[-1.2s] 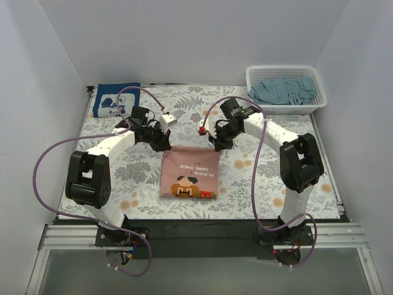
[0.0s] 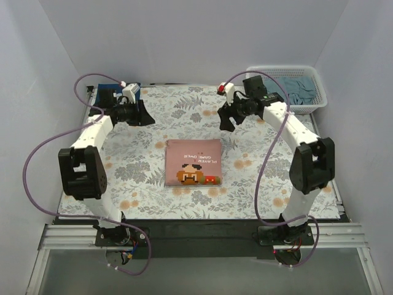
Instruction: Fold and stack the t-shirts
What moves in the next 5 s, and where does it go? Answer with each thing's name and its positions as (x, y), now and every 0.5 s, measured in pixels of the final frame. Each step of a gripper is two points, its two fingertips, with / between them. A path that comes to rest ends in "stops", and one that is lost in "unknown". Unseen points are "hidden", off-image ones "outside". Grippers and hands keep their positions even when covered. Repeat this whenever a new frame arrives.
pink printed t-shirt: (193, 163) (193, 163) (193, 163) (193, 163) (193, 162) (193, 162) (193, 162) (193, 161) (192, 161) (183, 155) (165, 111)
robot's left gripper: (150, 121)/(156, 122) (187, 175)/(191, 173) (171, 177)/(174, 172) (139, 146)/(146, 143) (138, 161)/(145, 153) (139, 164)/(147, 156) (142, 167)/(149, 157) (164, 166)/(170, 153) (175, 159)/(179, 151) (169, 145)/(171, 143) (152, 101)/(154, 101)
robot's right gripper: (219, 129)/(228, 117) (204, 183)/(209, 178) (210, 179)/(216, 180) (190, 170)/(194, 160) (175, 186)/(176, 176) (169, 190)/(169, 181) (168, 180)/(168, 180) (170, 169)/(170, 169) (164, 166)/(164, 166) (167, 171)/(171, 155) (202, 151)/(211, 138)

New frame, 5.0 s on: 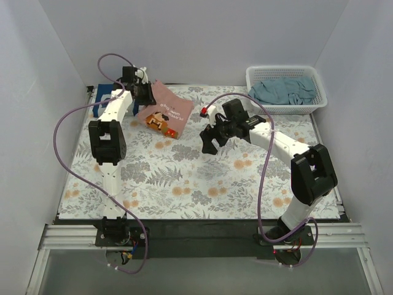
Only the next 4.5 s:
pink printed t-shirt: (165, 111) (153, 101) (145, 95) (136, 89) (129, 91) (123, 94) (119, 97) (116, 98) stops
robot's left gripper: (153, 104)/(155, 103) (139, 89)/(141, 89) (126, 81)/(129, 82) (126, 79)/(129, 80) (115, 79)/(117, 80) (108, 86)/(111, 87) (94, 89)/(111, 91) (94, 67)/(114, 69) (145, 138)/(159, 136) unknown
robot's right gripper: (202, 151)/(211, 138) (203, 154)/(212, 141) (203, 155)/(211, 143) (203, 157)/(211, 145) (202, 159)/(211, 148) (202, 162)/(211, 151) (204, 161)/(213, 149) (228, 137)/(241, 126) (245, 154)/(260, 145) unknown

